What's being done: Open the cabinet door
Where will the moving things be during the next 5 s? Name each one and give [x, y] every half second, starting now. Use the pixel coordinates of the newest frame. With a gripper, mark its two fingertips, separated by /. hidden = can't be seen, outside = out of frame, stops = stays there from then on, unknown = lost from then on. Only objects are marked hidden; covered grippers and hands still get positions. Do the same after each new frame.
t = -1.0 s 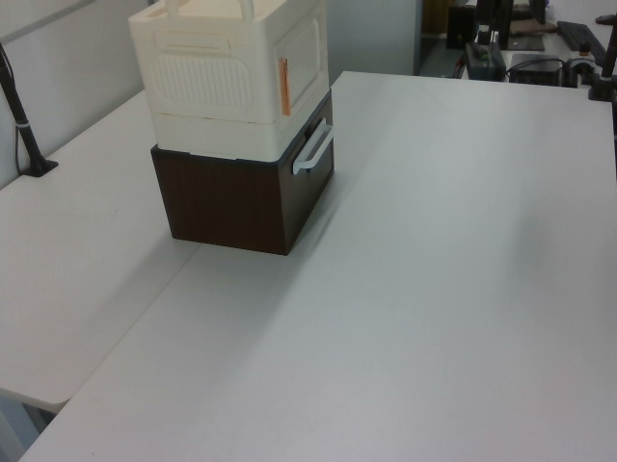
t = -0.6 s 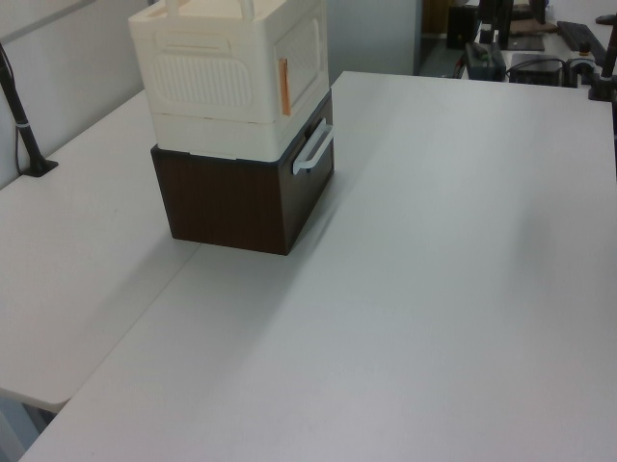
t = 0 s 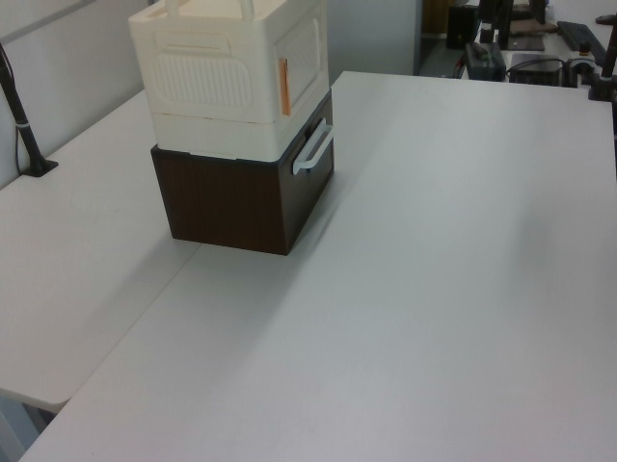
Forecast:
cream cabinet door with orange handle: [301, 64] [301, 64] [301, 64] [301, 64] [301, 64] [301, 64] [301, 64] [301, 64] [301, 64] [305, 64] [323, 64]
gripper: [501, 27]/[487, 40] [498, 31]/[484, 43] [478, 45]/[466, 58] [400, 61]/[391, 77] [344, 55]/[331, 70] [307, 65]/[290, 81] [291, 65]/[278, 79] [284, 74]/[277, 81] [283, 75]/[279, 79] [288, 76]/[285, 79] [333, 78]/[328, 84]

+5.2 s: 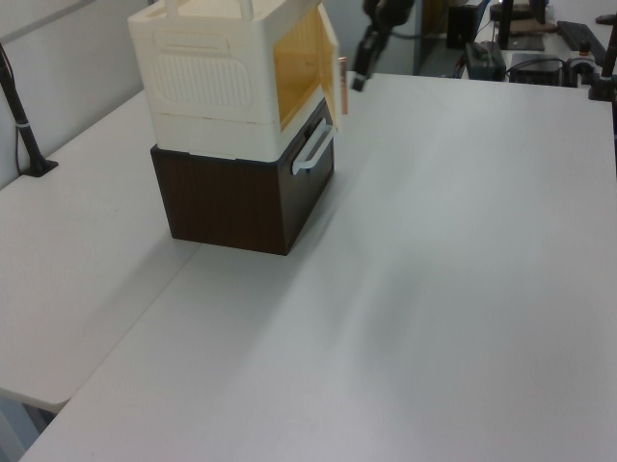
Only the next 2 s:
cream cabinet door with orange handle: [331, 64] [351, 61] [363, 58] [368, 56] [370, 55]
gripper: [365, 75]/[357, 87] [464, 38]/[453, 60] [502, 31]/[492, 51] [507, 28]/[495, 46] [497, 28]/[485, 46]

